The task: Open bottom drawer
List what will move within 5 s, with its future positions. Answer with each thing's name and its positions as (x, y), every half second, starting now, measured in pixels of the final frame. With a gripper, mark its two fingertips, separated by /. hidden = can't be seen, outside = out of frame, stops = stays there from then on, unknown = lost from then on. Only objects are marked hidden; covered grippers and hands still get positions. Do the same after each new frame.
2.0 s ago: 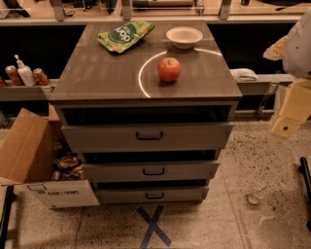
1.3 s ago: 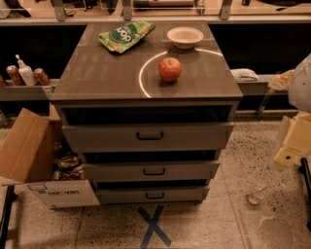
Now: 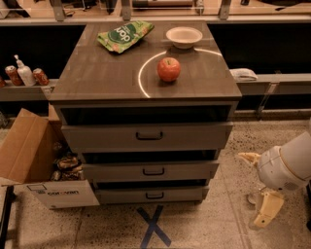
robot gripper with yellow fingers: (238, 156)/(254, 227) (233, 158)/(250, 228) (220, 167)/(238, 233) (205, 178)/(222, 237) (197, 190)/(214, 246) (195, 191)/(212, 245) (191, 194)/(207, 246) (187, 197)/(200, 245) (185, 197)/(193, 242) (185, 197)/(192, 241) (187, 196)/(192, 238)

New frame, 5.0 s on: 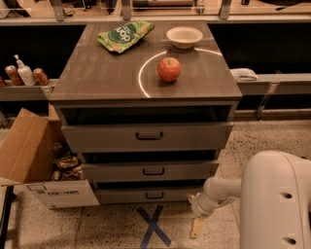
gray drawer with black handle: (152, 193) (152, 193) (152, 193) (152, 193) (152, 193) (152, 193) (152, 193) (152, 199) (153, 209) (153, 212) (153, 213)
robot gripper with yellow fingers: (187, 196)/(192, 238) (187, 192)/(191, 233) (184, 188)/(189, 229) (182, 185)/(188, 225) (178, 182)/(184, 221) (177, 182)/(182, 220) (175, 184)/(178, 219) (176, 197)/(178, 214) (177, 211)/(178, 214) (175, 211)/(176, 214) (175, 212)/(175, 215)

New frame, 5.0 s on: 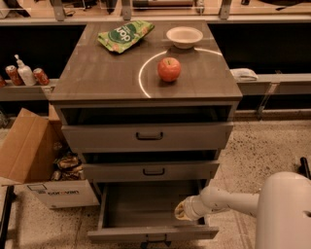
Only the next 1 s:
robot gripper with yellow fingers: (175, 212)/(175, 215) (176, 205)/(179, 224) (184, 190)/(190, 234)

